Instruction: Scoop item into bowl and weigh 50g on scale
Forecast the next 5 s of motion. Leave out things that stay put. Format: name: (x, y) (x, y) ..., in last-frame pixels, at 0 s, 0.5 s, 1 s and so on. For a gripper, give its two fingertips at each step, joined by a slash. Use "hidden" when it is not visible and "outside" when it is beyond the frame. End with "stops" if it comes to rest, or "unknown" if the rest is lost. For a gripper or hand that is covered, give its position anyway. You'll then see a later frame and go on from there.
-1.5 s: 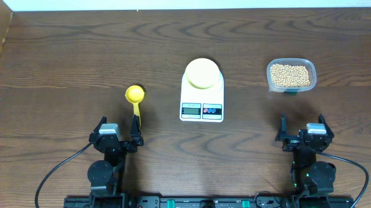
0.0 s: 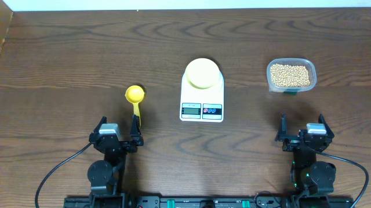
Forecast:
robot's left gripper: (107, 118)/(135, 117) (107, 118)/(135, 117) (107, 118)/(135, 117) (107, 118)/(135, 117) (107, 118)/(135, 117) (107, 118)/(135, 117) (107, 118)/(135, 117) (106, 120)/(135, 119) (106, 109)/(134, 107) (107, 103)/(135, 101) (96, 100)/(123, 95)

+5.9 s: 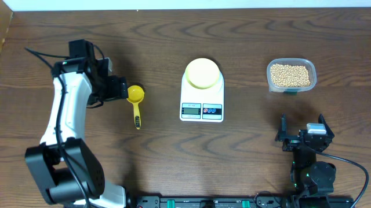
robot's left gripper: (102, 97)/(127, 93) (105, 95)/(128, 91) (112, 96)/(135, 94) (111, 96)/(135, 94) (111, 96)/(135, 94) (111, 95)/(134, 93) (110, 94)/(134, 92) (110, 94)/(134, 92) (111, 95)/(134, 93) (112, 98)/(135, 96) (112, 98)/(135, 96)

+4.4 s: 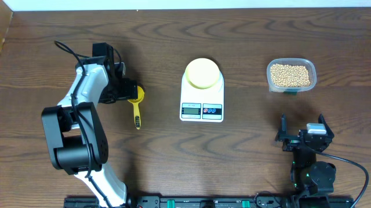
yellow measuring scoop: (136, 102) (136, 102) (136, 102) (135, 102) (134, 103) (131, 104) (130, 103) (127, 98) (125, 94) (125, 94) (128, 90)
robot's left gripper: (112, 98)/(135, 96) (112, 98)/(135, 96) (112, 98)/(135, 96) (114, 103)/(137, 101) (120, 102)/(131, 101) (125, 100)/(126, 100) (124, 98)/(124, 98) (119, 91)/(120, 91) (116, 89)/(117, 88) (116, 89)/(117, 88) (120, 84)/(121, 84)

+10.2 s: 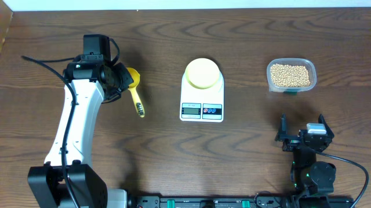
yellow measuring scoop: (133, 86) (142, 81) (151, 80) (156, 80) (158, 80) (158, 79) (158, 79) (159, 79) (163, 80) (172, 80) (186, 81)
robot's left gripper: (123, 84)/(124, 84) (133, 85)/(133, 84) (143, 85)/(143, 84) (149, 87)/(150, 86) (150, 85)/(150, 84) (150, 85)/(150, 84) (150, 85)/(150, 84) (150, 86)/(150, 85) (154, 86)/(154, 85) (164, 88)/(164, 87) (180, 88)/(180, 87)
robot's right gripper: (283, 115)/(318, 116) (283, 115)/(318, 116) (283, 115)/(318, 116) (283, 115)/(318, 116) (283, 115)/(318, 116) (292, 108)/(319, 109) (290, 98)/(314, 97) (260, 73)/(273, 75) (230, 73)/(237, 81) (207, 83)/(216, 88) (205, 85)/(212, 89)

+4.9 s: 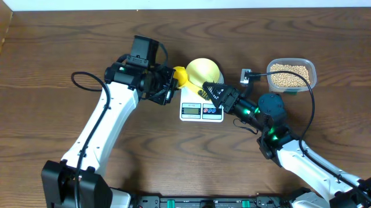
yellow measuring scoop: (185, 81) (188, 81) (192, 83) (193, 83) (193, 84) (194, 85) (196, 86) (203, 86) (232, 72) (258, 67) (267, 67)
robot's left gripper: (179, 88)/(179, 86) (182, 89)/(182, 88) (185, 91)/(186, 90) (186, 92)/(186, 91) (186, 92)/(186, 91) (185, 96)/(187, 86) (182, 103)/(189, 79) (164, 92)/(178, 70) (147, 85)/(170, 73) (139, 82)/(163, 72) (137, 84)/(163, 79)
robot's right gripper: (205, 85)/(213, 89) (205, 85)/(212, 89) (201, 89)/(207, 91) (204, 87)/(208, 88) (206, 86)/(208, 86) (207, 86)/(207, 86) (208, 87)/(208, 87) (215, 86)/(215, 86) (244, 77)/(244, 77) (273, 70)/(273, 70) (275, 73)/(275, 73)

